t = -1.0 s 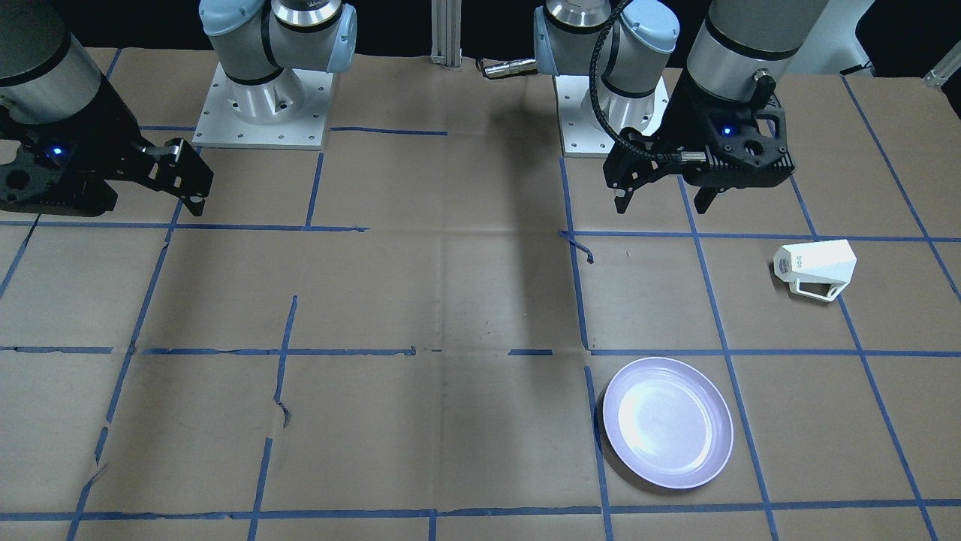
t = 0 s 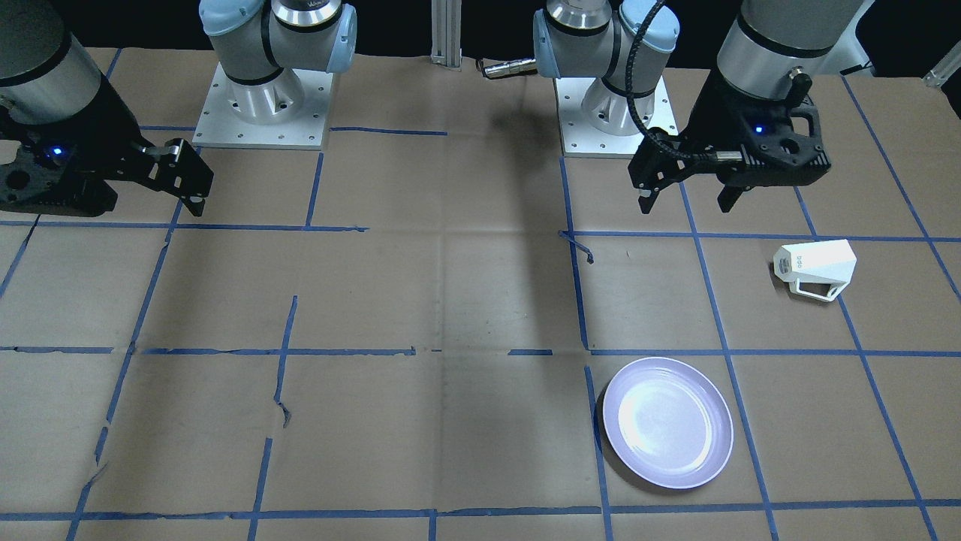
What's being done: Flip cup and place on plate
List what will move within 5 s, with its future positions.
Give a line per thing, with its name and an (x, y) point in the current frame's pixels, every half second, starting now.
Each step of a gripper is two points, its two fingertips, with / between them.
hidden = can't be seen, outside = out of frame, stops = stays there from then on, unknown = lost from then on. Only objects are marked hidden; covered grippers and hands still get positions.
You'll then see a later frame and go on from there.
white faceted cup: (815, 267) (815, 267) (815, 267) (815, 267) (815, 267) (817, 268) (819, 269) (821, 273) (819, 296) (815, 321) (757, 380)
robot's left gripper: (721, 208)/(649, 209) (827, 213)/(762, 210) (901, 239)/(855, 232) (899, 262)/(870, 251) (866, 270)/(849, 256) (836, 260)/(829, 243) (827, 257)/(822, 244) (834, 257)/(833, 256) (838, 266)/(837, 265) (809, 303)/(806, 302) (739, 355)/(736, 355)

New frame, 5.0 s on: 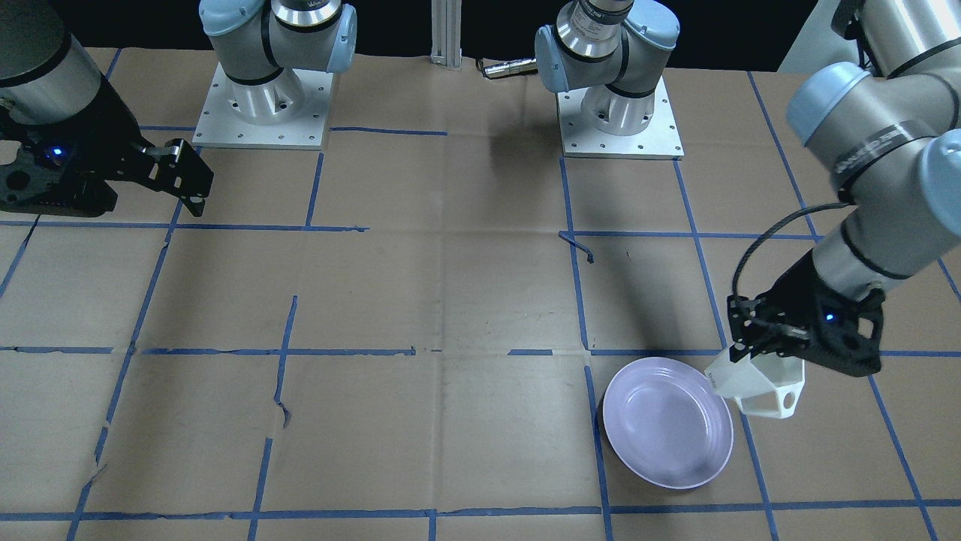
white faceted cup: (757, 380) (710, 407) (678, 412) (674, 406) (670, 400) stops
robot's left gripper: (739, 355)/(736, 355) (685, 394)/(683, 393) (653, 387)/(650, 386) (649, 384)/(646, 382) (661, 388)/(634, 376) (689, 356)/(626, 341) (698, 265)/(628, 257) (690, 214)/(617, 206) (691, 206)/(617, 198) stops

